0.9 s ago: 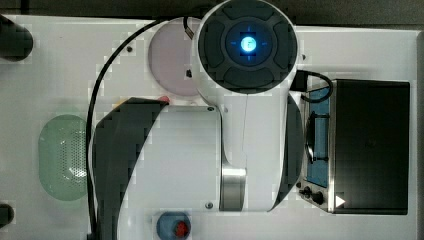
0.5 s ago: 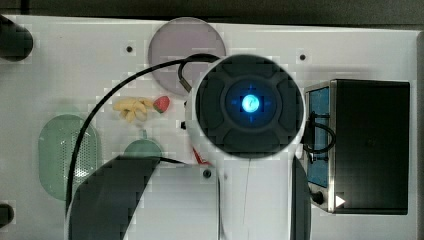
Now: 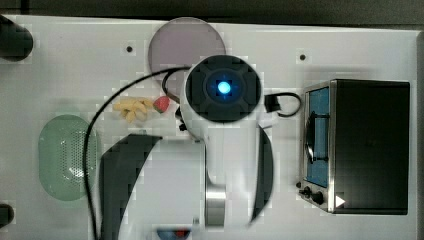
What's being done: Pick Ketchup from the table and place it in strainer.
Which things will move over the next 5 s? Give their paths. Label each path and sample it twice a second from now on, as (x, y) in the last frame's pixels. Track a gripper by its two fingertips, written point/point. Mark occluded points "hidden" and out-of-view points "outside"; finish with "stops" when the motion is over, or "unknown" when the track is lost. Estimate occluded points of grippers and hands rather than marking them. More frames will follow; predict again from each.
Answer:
red ketchup bottle: hidden (201, 136) (201, 136) (201, 136) (201, 136) hidden hidden hidden (116, 142) (65, 141) (63, 145)
gripper: (232, 144)/(195, 124) (230, 143)/(197, 142) (225, 132)/(194, 135) (222, 140)/(194, 142) (217, 146)/(196, 148) (219, 148)/(199, 150) (221, 135)/(195, 138) (179, 127)/(150, 130) (112, 151)/(87, 153) (66, 152)/(40, 152) (85, 164)/(53, 160)

